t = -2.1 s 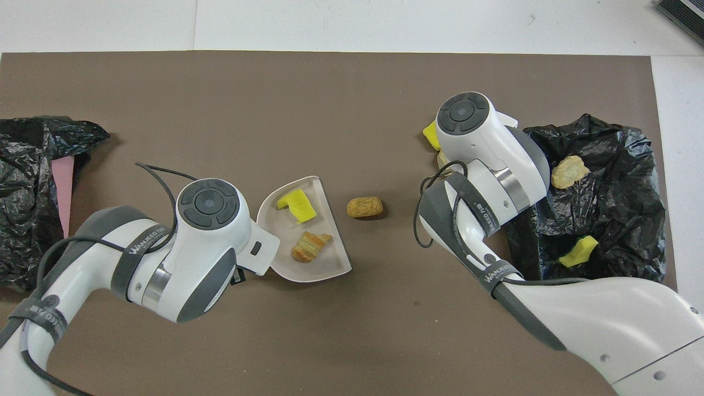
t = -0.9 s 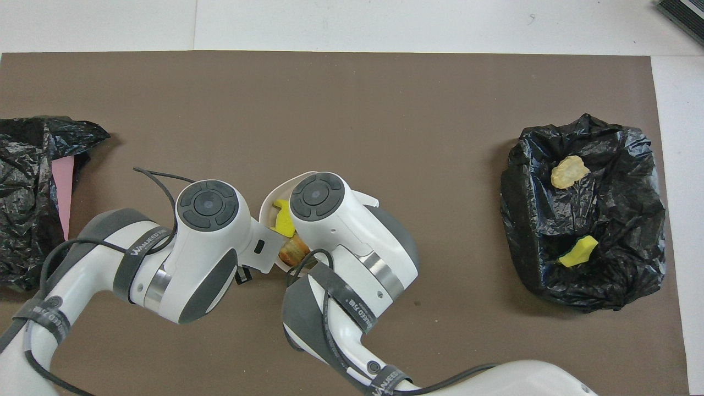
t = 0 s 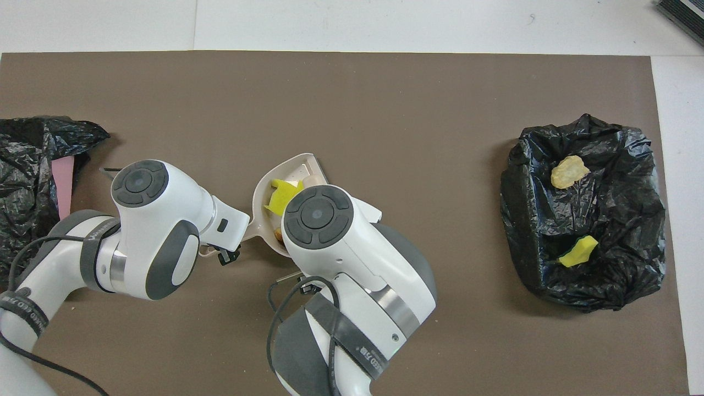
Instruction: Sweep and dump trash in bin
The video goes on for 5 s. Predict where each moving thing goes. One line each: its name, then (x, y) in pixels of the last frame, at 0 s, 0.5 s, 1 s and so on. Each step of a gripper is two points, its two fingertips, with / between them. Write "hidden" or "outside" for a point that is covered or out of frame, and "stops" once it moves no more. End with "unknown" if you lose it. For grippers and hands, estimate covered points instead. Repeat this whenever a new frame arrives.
beige dustpan: (287, 209) (282, 196) (244, 178) (176, 170) (95, 181) (22, 201) (2, 195) hidden hidden hidden hidden
beige hand brush: hidden (323, 221) (329, 244) (325, 304) (317, 337) (322, 343) stops
yellow sponge piece: (280, 196) (275, 184) (235, 163) (167, 151) (89, 161) (11, 176) hidden hidden hidden hidden hidden
yellow sponge piece: (299, 196) (296, 184) (258, 167) (191, 159) (112, 170) (32, 189) (1, 185) hidden (6, 171) (11, 168) (11, 168)
small striped croissant: (283, 232) (277, 217) (241, 197) (170, 190) (89, 203) (10, 227) hidden (7, 212) (3, 201) stops
brown fried nugget: hidden (284, 223) (245, 210) (170, 206) (87, 220) (11, 243) hidden hidden (3, 225) stops
pale bread chunk: hidden hidden (268, 199) (197, 196) (114, 209) (33, 227) (3, 228) hidden (23, 211) stops
robot's left gripper: (235, 245)/(230, 232) (230, 233)/(226, 221) (185, 208)/(182, 195) (101, 191)/(100, 176) outside outside outside outside outside outside outside
robot's right gripper: (350, 281)/(337, 285) (350, 283)/(337, 286) (339, 302)/(325, 303) (335, 376)/(322, 377) outside outside (334, 390)/(309, 390) (357, 333)/(312, 323) (451, 275)/(398, 260) (547, 235)/(487, 222) (565, 213)/(504, 203)

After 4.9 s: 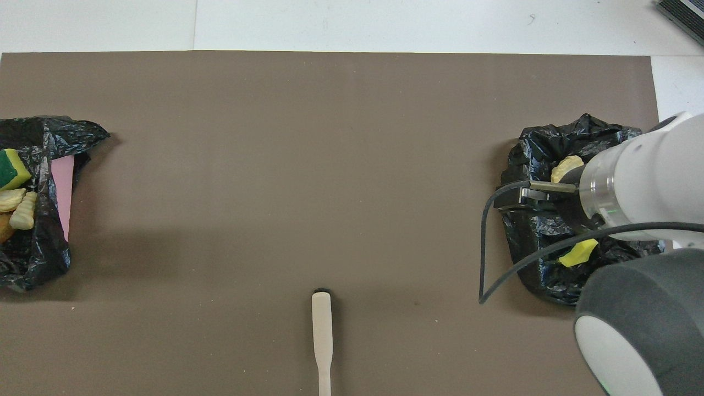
beige dustpan: hidden (26, 181) (83, 166) (170, 172) (244, 178) (305, 193) (334, 210) stops
robot's left gripper: outside outside outside (103, 217)/(94, 204) (197, 229)/(185, 220) (289, 252)/(276, 247) (332, 263)/(316, 261) (321, 234)/(279, 234) (255, 183)/(211, 183) (160, 145)/(111, 145) (97, 157)/(43, 161)
robot's right gripper: (565, 215)/(504, 205) (582, 208)/(520, 198) (622, 203)/(560, 193) (638, 192)/(576, 185) (650, 188)/(588, 185) stops

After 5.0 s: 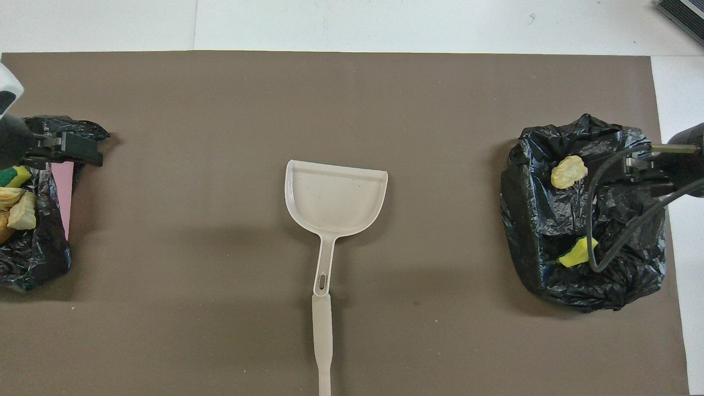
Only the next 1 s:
robot's left gripper: (95, 158)/(40, 162) (61, 188)/(1, 193) (61, 194)/outside

